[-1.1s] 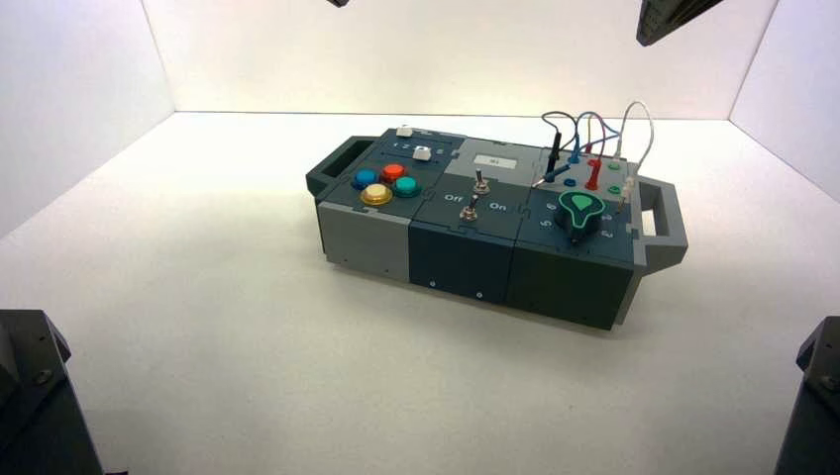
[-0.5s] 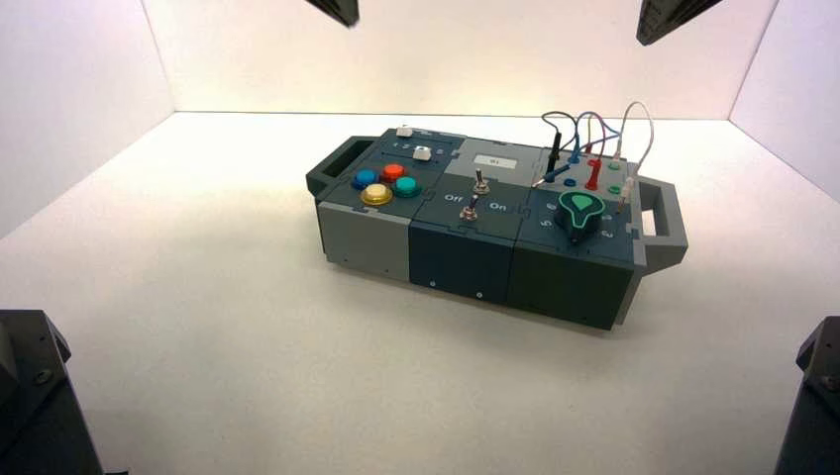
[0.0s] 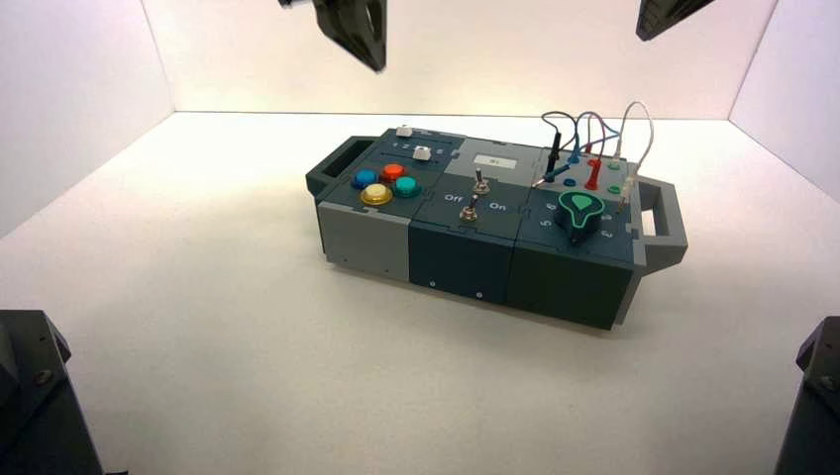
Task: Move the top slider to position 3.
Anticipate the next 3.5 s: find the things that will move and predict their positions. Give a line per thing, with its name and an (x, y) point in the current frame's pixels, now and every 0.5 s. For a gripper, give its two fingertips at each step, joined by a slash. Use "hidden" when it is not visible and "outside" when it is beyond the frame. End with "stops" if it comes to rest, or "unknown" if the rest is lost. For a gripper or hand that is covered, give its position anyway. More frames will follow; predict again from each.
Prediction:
white slider knob: (404, 131) (404, 131) (404, 131) (407, 131) (412, 131) (417, 133) stops
robot's left gripper: (382, 59)/(383, 59) (380, 96)/(381, 96) (390, 112)/(391, 112) (402, 119)/(403, 119) (408, 124)/(408, 124) (412, 124)/(412, 124) stops
robot's right gripper: (673, 39)/(673, 39) (669, 28)/(669, 28) (671, 25)/(671, 25) stops

